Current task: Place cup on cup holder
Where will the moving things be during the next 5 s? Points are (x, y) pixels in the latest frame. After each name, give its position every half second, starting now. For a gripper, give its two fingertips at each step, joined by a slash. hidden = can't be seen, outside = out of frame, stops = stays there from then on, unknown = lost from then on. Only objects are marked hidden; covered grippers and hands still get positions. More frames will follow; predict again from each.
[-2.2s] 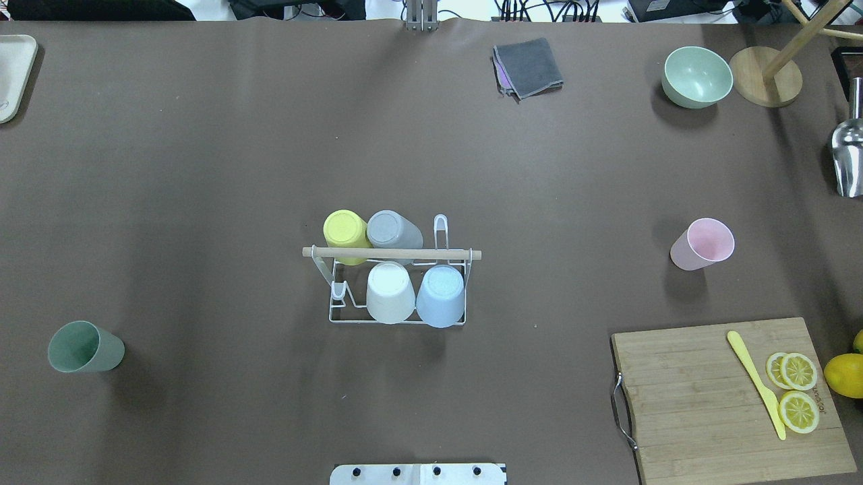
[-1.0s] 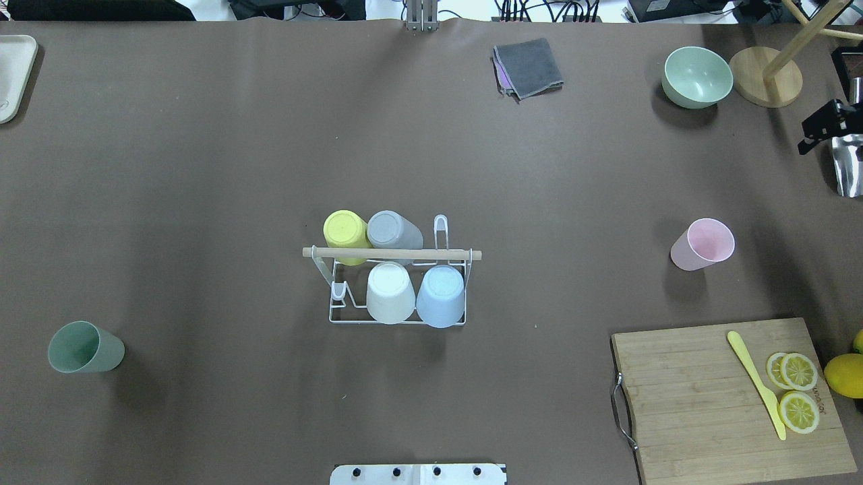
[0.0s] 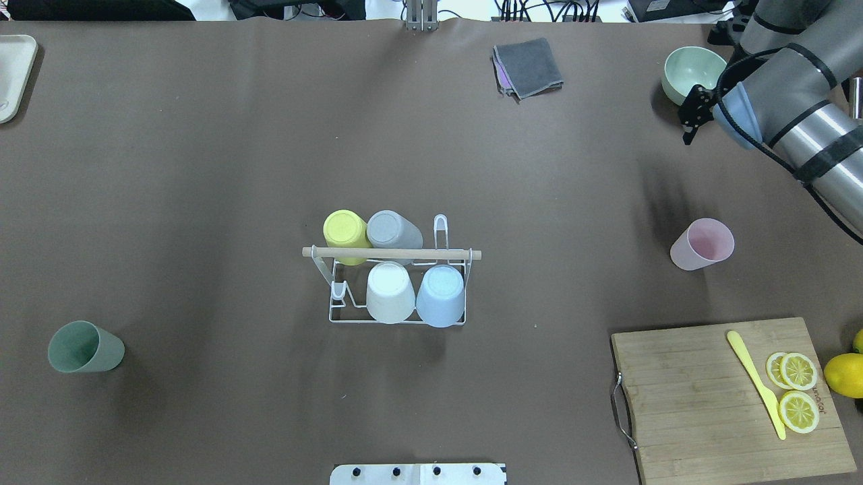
pink cup: (703, 244) (703, 244) (703, 244) (703, 244) (703, 244) (703, 244) (703, 244) (703, 244) (703, 244) (705, 235) (708, 221)
robot's left gripper: outside outside outside outside outside/(2, 83) outside/(48, 102) (4, 145)/(61, 151) (18, 188)/(72, 192) (76, 228)/(128, 229) (60, 241)/(110, 245) (48, 253)/(100, 254)
robot's right gripper: (689, 142)/(740, 143) (664, 167)/(712, 163) (668, 192)/(714, 185) (671, 208)/(719, 203) (669, 220)/(717, 215) (667, 231)/(714, 226) (670, 241)/(716, 235) (669, 248)/(714, 242) (671, 254)/(713, 249) (673, 256)/(708, 253) (677, 234)/(712, 231)

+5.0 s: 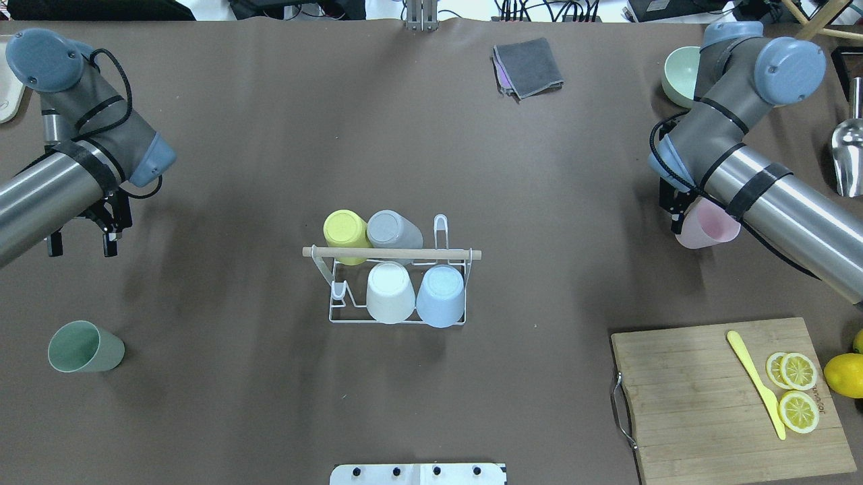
pink cup: (708, 222) (711, 197) (699, 183) (678, 176) (659, 171) (659, 176) (648, 160) (630, 155) (611, 151) (587, 151) (554, 160)
green cup: (85, 348) (85, 348) (85, 348) (85, 348) (85, 348) (85, 348) (85, 348) (84, 355) (83, 362) (78, 361) (68, 339)
robot's left gripper: (47, 252)/(99, 254) (59, 258)/(111, 255) (51, 273)/(105, 268) (54, 295)/(109, 290) (59, 307)/(113, 303) (52, 315)/(106, 311) (48, 321)/(103, 316) (50, 338)/(98, 332) (56, 355)/(98, 349) (54, 354)/(94, 348) (44, 334)/(85, 327)
robot's right gripper: (676, 235)/(711, 233) (679, 201)/(714, 199) (667, 184)/(697, 184) (643, 180)/(662, 180) (633, 176)/(638, 171) (638, 178)/(630, 169) (634, 162)/(617, 147) (622, 158)/(603, 133) (593, 157)/(574, 126) (571, 166)/(555, 128) (548, 175)/(532, 135)

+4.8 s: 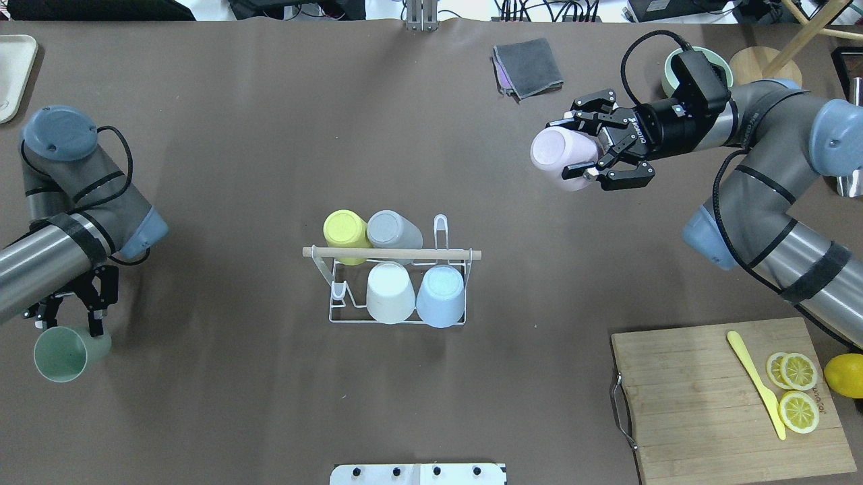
pink cup: (565, 156) (529, 170) (499, 179) (472, 177) (448, 195) (432, 212) (436, 222) (440, 232) stops
green cup: (71, 352) (56, 303) (61, 224) (89, 155) (106, 89) (113, 59) (110, 43) (110, 32) (156, 71) (202, 112) (250, 154)
robot's left gripper: (46, 344)/(87, 337) (32, 299)/(70, 292) (18, 213)/(52, 205) (60, 150)/(91, 144) (80, 80)/(106, 72) (90, 53)/(111, 50) (85, 51)/(101, 55) (81, 27)/(96, 28) (116, 57)/(126, 59) (182, 112)/(192, 117) (232, 153)/(247, 166)
robot's right gripper: (558, 173)/(542, 133) (522, 189)/(505, 147) (492, 203)/(476, 159) (464, 196)/(450, 153) (440, 216)/(424, 174) (425, 234)/(409, 192) (422, 242)/(406, 200) (433, 244)/(411, 187) (457, 215)/(436, 157) (516, 196)/(492, 146) (566, 166)/(536, 141)

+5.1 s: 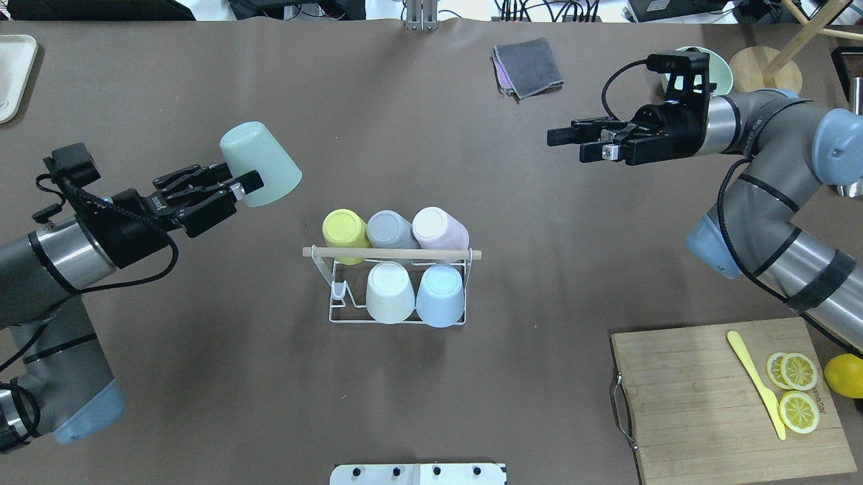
green cup: (262, 164) (260, 206) (262, 229) (266, 246) (297, 277) (317, 281) (316, 269) (319, 263) (329, 271) (335, 291) (337, 296)
robot's left gripper: (237, 161)/(253, 175) (233, 200)/(249, 218) (238, 220)/(254, 243) (240, 237)/(257, 265) (278, 277)/(296, 306) (292, 274)/(313, 301) (286, 254)/(308, 281) (294, 256)/(317, 282) (303, 258)/(326, 283) (302, 253)/(327, 280) (285, 240)/(322, 277)
robot's right gripper: (573, 156)/(544, 140) (581, 148)/(571, 168) (579, 185)/(594, 223) (588, 207)/(619, 249) (626, 244)/(672, 272) (689, 235)/(739, 239) (720, 244)/(764, 236) (762, 244)/(805, 228) (801, 234)/(854, 228) (842, 223)/outside outside

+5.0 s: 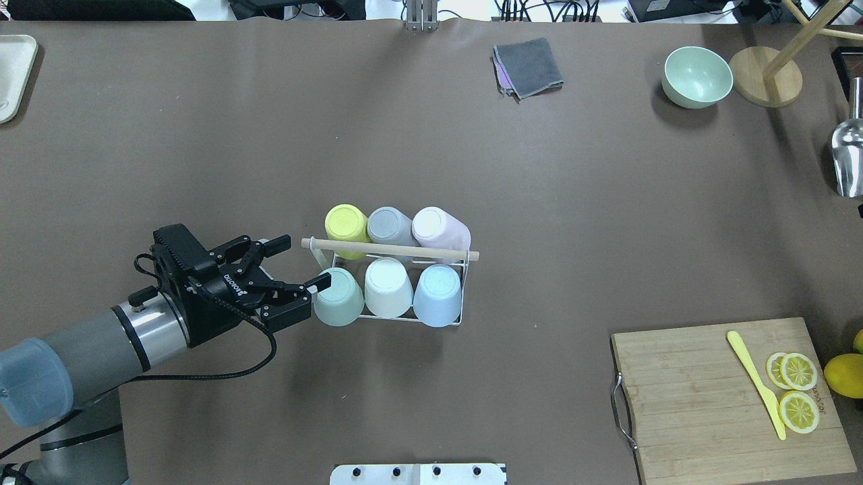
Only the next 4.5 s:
robot's left gripper: (286, 241)/(322, 278) (236, 185)/(277, 214) (153, 100)/(195, 122) (74, 55)/(125, 73) outside/(21, 79) outside outside outside outside outside
robot's right gripper: outside outside outside (854, 192)/outside (852, 192)/outside (848, 198)/outside stops

